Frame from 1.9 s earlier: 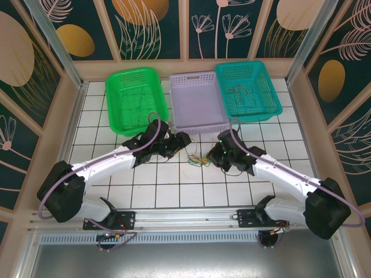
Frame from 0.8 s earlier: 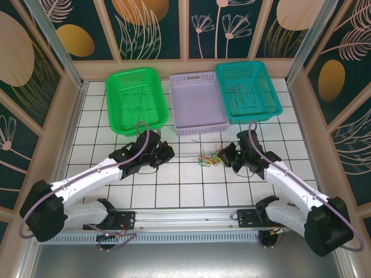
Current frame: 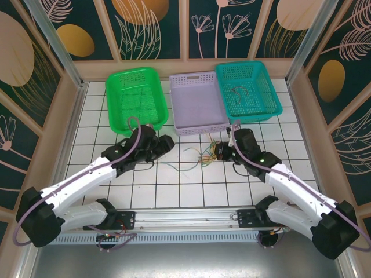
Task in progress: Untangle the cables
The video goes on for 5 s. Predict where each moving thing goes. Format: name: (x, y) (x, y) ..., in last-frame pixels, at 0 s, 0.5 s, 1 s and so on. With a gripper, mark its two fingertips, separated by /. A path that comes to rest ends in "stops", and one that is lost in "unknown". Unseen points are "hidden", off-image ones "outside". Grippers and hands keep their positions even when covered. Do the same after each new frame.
green cable: (187, 164) (190, 138) (186, 119) (185, 111) (183, 110) (180, 117) (179, 126) (183, 123) (190, 125) (183, 128) (166, 130)
green cable: (208, 154) (205, 133) (205, 131) (200, 132) (199, 134) (195, 138) (187, 145) (186, 148) (187, 149) (180, 145) (166, 140)
long yellow cable: (210, 152) (208, 131) (207, 130) (202, 130) (200, 133) (196, 138) (188, 145) (186, 147) (187, 148) (186, 144) (183, 138)
short yellow cable: (209, 154) (206, 132) (206, 130) (201, 131) (199, 133) (194, 138) (187, 145) (186, 147) (187, 148) (179, 144) (166, 139)
red cable: (208, 155) (205, 131) (202, 127) (196, 125) (192, 126) (189, 131) (184, 138) (182, 141) (182, 140) (176, 140) (166, 138)
robot's left gripper: (161, 150)/(172, 143) (176, 137)/(182, 128) (159, 124)/(168, 114) (182, 133)/(191, 128) (196, 129)/(196, 129) (193, 132)/(193, 131) (183, 141)/(183, 141) (188, 141)/(188, 141) (191, 140)/(192, 140) (183, 130)/(183, 129) (167, 131)/(168, 131)
robot's right gripper: (216, 148)/(216, 148) (215, 126)/(215, 126) (216, 132)/(216, 132) (206, 133)/(206, 134) (201, 136)/(201, 137) (205, 132)/(205, 133) (214, 126)/(222, 130) (189, 150)/(198, 148) (189, 147)/(196, 143) (199, 141)/(199, 141) (216, 135)/(217, 135)

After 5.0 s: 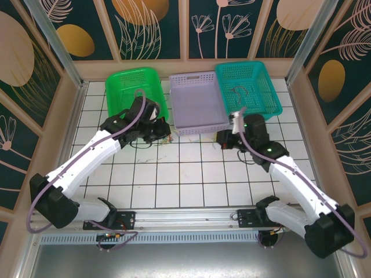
green cable: (166, 130) (152, 131) (161, 134) (192, 146) (199, 148) (199, 148) (196, 149) (183, 153) (186, 152) (173, 150) (162, 149)
green cable: (166, 140) (150, 149) (157, 155) (185, 161) (189, 164) (189, 164) (189, 164) hidden hidden hidden hidden
long yellow cable: (183, 138) (187, 138) (196, 138) (208, 144) (211, 145) (211, 145) (212, 144) (216, 143) (221, 135) (209, 142) (200, 148)
short yellow cable: (166, 139) (150, 150) (158, 155) (183, 159) (187, 162) (187, 162) hidden hidden (167, 166) (155, 166) (148, 165)
red cable: (166, 138) (150, 149) (158, 155) (186, 161) (190, 164) (190, 165) (185, 166) (164, 172) (167, 170) (158, 170) (151, 168)
robot's left gripper: (168, 131)/(168, 131) (154, 142)/(155, 142) (156, 152)/(159, 151) (147, 161)/(151, 160) (178, 156)/(190, 154) (182, 161)/(196, 162) (180, 170)/(185, 171) (162, 169)/(163, 169) (166, 166)/(168, 166) (160, 161)/(161, 161) (144, 171)/(146, 170)
robot's right gripper: (216, 135)/(216, 135) (233, 133)/(233, 133) (247, 124)/(247, 124) (251, 130)/(251, 130) (253, 128)/(253, 128) (252, 130)/(252, 130) (254, 130)/(254, 130) (279, 124)/(279, 124) (292, 109)/(292, 109) (302, 95)/(302, 95) (340, 63)/(340, 64)

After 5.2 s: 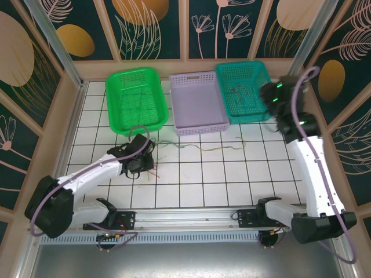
green cable: (161, 148) (168, 133) (176, 136) (184, 143) (190, 149) (195, 150) (206, 148) (206, 148) (206, 148) (210, 148) (219, 149)
green cable: hidden (157, 140) (160, 142) (163, 144) (164, 144) (168, 149) (186, 160) (186, 160) (186, 160) (184, 160) (177, 160)
long yellow cable: (200, 148) (192, 137) (197, 139) (206, 146) (215, 156) (218, 158) (230, 160) (230, 160) (230, 160) (228, 160) (222, 160)
short yellow cable: (148, 164) (158, 144) (162, 144) (164, 146) (166, 149) (170, 154) (189, 160) (189, 160) (189, 160) (187, 160) (180, 160)
red cable: (151, 167) (159, 151) (162, 152) (163, 152) (165, 153) (169, 157) (187, 160) (187, 160) (187, 160) (185, 161) (178, 161)
robot's left gripper: (147, 165)/(149, 165) (159, 153)/(161, 153) (157, 156)/(158, 156) (157, 156)/(158, 156) (163, 153)/(164, 153) (160, 161)/(163, 159) (154, 167)/(159, 162) (176, 160)/(182, 157) (180, 166)/(185, 164) (185, 163)/(186, 163) (173, 159)/(173, 159)
robot's right gripper: (267, 87)/(270, 92) (189, 130)/(192, 144) (194, 131)/(194, 131) (212, 139)/(212, 140) (229, 139)/(229, 139) (225, 138)/(225, 138) (232, 134)/(232, 135) (232, 133)/(232, 134) (232, 134)/(232, 134) (232, 134)/(232, 135) (246, 137)/(247, 137)

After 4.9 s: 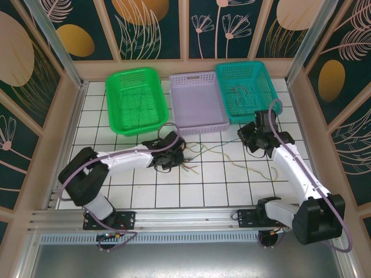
green cable: (213, 148) (242, 155) (237, 138) (231, 114) (226, 90) (211, 88) (192, 96) (193, 95) (190, 94) (168, 94) (137, 95)
green cable: (182, 160) (158, 160) (155, 161) stops
long yellow cable: (227, 160) (203, 159) (201, 155) stops
short yellow cable: (185, 160) (160, 160) (157, 161) stops
red cable: (183, 161) (159, 163) (153, 162) stops
robot's left gripper: (179, 160)/(179, 160) (153, 164)/(153, 164) (150, 166)/(152, 164) (150, 160)/(158, 155) (161, 119)/(171, 113) (180, 101)/(189, 100) (189, 96)/(201, 103) (180, 92)/(193, 100) (188, 98)/(188, 98) (165, 88)/(165, 88) (127, 83)/(127, 83)
robot's right gripper: (240, 135)/(240, 136) (264, 132)/(264, 132) (258, 113)/(258, 113) (265, 89)/(265, 89) (243, 71)/(243, 71) (224, 65)/(224, 65) (199, 74)/(199, 74) (198, 75)/(198, 75) (196, 76)/(196, 76) (199, 64)/(208, 71) (202, 76)/(210, 83)

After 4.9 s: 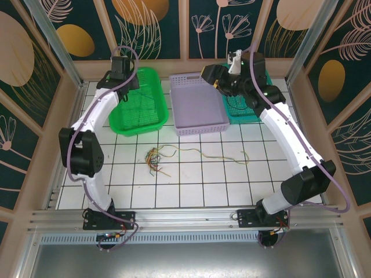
green cable: (137, 94) (136, 102) (136, 105) stops
long yellow cable: (201, 155) (201, 155) (201, 155) (201, 155) (201, 155) (201, 155) (201, 151) (207, 144) (233, 131) (230, 130) (229, 142)
red cable: (153, 162) (153, 162) (153, 162) (153, 162) (153, 162) (153, 162) (156, 159) (165, 151) (194, 142) (194, 146) (191, 157)
robot's left gripper: (128, 80)/(128, 80) (128, 97)/(138, 93) (140, 145)/(150, 138) (152, 160)/(165, 157) (149, 159)/(161, 160) (156, 160)/(157, 160) (161, 153)/(162, 153) (158, 155)/(158, 155) (146, 160)/(147, 160) (149, 152)/(149, 152) (157, 141)/(158, 141)
robot's right gripper: (202, 73)/(210, 80) (205, 103)/(212, 110) (190, 139)/(195, 147) (189, 142)/(194, 150) (192, 146)/(196, 154) (190, 147)/(195, 156) (179, 140)/(183, 153) (189, 137)/(189, 138) (228, 118)/(228, 119) (216, 118)/(216, 119) (209, 134)/(212, 143)

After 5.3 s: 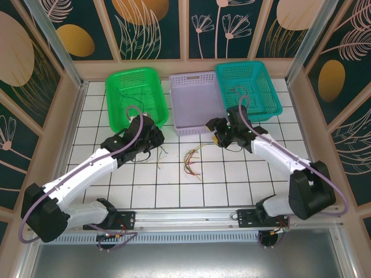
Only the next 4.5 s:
green cable: (158, 147) (165, 143) (168, 141) (170, 140) (173, 139) (181, 130) (187, 125) (186, 126) (182, 128) (175, 124)
short yellow cable: (155, 156) (159, 150) (160, 150) (162, 149) (163, 147) stops
robot's left gripper: (160, 136)/(161, 136) (167, 133)/(168, 133) (169, 132)/(169, 132) (171, 132)/(171, 132) (171, 131)/(171, 131) (157, 134)/(166, 124) (160, 130)/(166, 121) (171, 129)/(177, 119) (176, 123)/(180, 116) (167, 108)/(167, 108)
robot's right gripper: (207, 127)/(213, 137) (174, 151)/(182, 155) (178, 144)/(184, 151) (178, 135)/(179, 145) (175, 144)/(175, 144) (192, 134)/(192, 134) (195, 127)/(195, 127) (194, 127)/(194, 127) (190, 130)/(190, 130) (190, 135)/(190, 135)

